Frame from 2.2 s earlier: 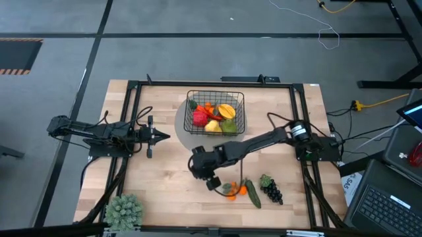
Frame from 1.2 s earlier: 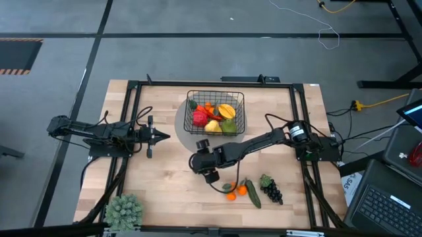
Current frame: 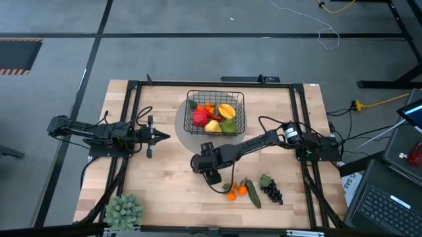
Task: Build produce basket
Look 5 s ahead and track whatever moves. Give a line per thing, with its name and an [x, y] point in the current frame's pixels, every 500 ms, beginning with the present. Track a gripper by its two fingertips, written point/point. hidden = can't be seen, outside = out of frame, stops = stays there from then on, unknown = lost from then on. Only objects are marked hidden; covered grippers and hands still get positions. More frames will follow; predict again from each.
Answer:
robot's right gripper: [205, 170]/[203, 159] [206, 170]/[206, 166] [204, 166]/[205, 162] [208, 128]/[208, 123] [209, 110]/[211, 106] [210, 112]/[212, 108] [210, 114]/[213, 106] [213, 115]/[216, 106] [212, 110]/[216, 101] [222, 134]/[225, 124] [229, 166]/[229, 155]

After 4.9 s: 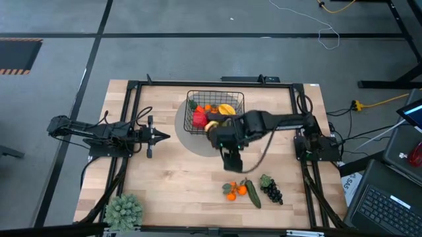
dark grape bunch: [271, 190] [271, 190] [271, 190] [271, 190] [271, 189] [269, 177] [254, 148] [232, 120] [224, 97] [220, 93] [214, 93]
robot's right gripper: [226, 158]/[227, 147] [245, 188]/[246, 176] [272, 190]/[277, 181] [270, 196]/[275, 188] [274, 195]/[278, 188] [275, 183]/[276, 181] [253, 148]/[254, 146] [234, 118]/[235, 116] [229, 97]/[230, 96] [218, 93]/[219, 92] [211, 97]/[212, 93]

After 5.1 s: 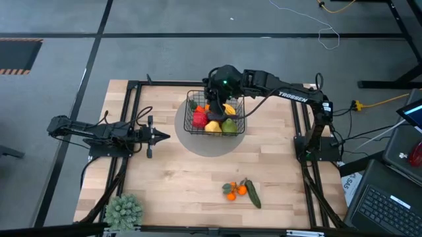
dark grape bunch: [213, 93] [206, 93] [204, 95] [203, 100] [200, 108] stops
robot's right gripper: [209, 96]/[211, 92] [202, 96]/[204, 93] [200, 99]/[202, 95] [201, 96]/[203, 90] [202, 98]/[206, 91] [221, 139]/[222, 133] [235, 174]/[233, 165] [235, 182]/[234, 173] [235, 195]/[234, 186] [234, 194]/[233, 186] [236, 191]/[234, 183]

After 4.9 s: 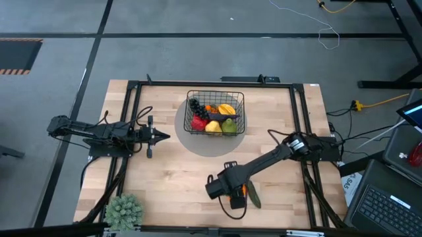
tangerine cluster with leaves: [234, 191] [235, 190] hidden hidden [206, 112] [210, 103] [217, 99] [223, 101] [225, 104] stops
robot's right gripper: [235, 191]/[234, 183] [237, 188]/[236, 183] [236, 170]/[236, 170] [213, 148]/[213, 148] [207, 112]/[207, 112] [213, 101]/[213, 101] [225, 99]/[225, 99] [234, 89]/[234, 89] [231, 95]/[231, 95] [232, 107]/[233, 107] [228, 105]/[229, 103]

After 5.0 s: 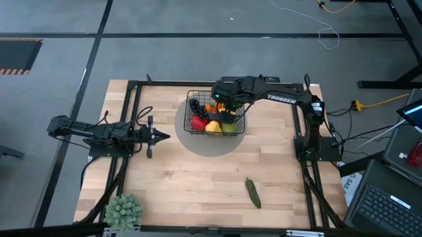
green cucumber: [253, 194] [253, 194] [253, 194] [253, 194] [253, 194] [253, 194] [256, 192] [250, 189] [231, 176] [201, 152] [216, 115]
robot's right gripper: [228, 105]/[229, 103] [227, 108]/[231, 101] [239, 124]/[242, 119] [244, 149]/[247, 143] [247, 178]/[251, 172] [248, 192]/[253, 188] [252, 187]/[256, 183] [251, 188]/[255, 184] [226, 179]/[228, 174] [190, 153]/[192, 146] [213, 111]/[216, 105]

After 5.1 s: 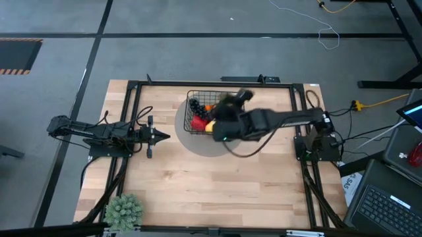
green cucumber: [220, 107] [239, 91] [226, 88] [214, 90] [213, 94] [212, 97] [213, 111] [215, 120] stops
robot's right gripper: [222, 101]/[226, 95] [243, 83]/[247, 78] [234, 80]/[239, 75] [200, 90]/[201, 85] [207, 93]/[209, 88] [205, 96]/[208, 91] [205, 97]/[209, 90] [215, 103]/[221, 96] [231, 131]/[235, 121] [242, 138]/[243, 126] [256, 150]/[255, 136]

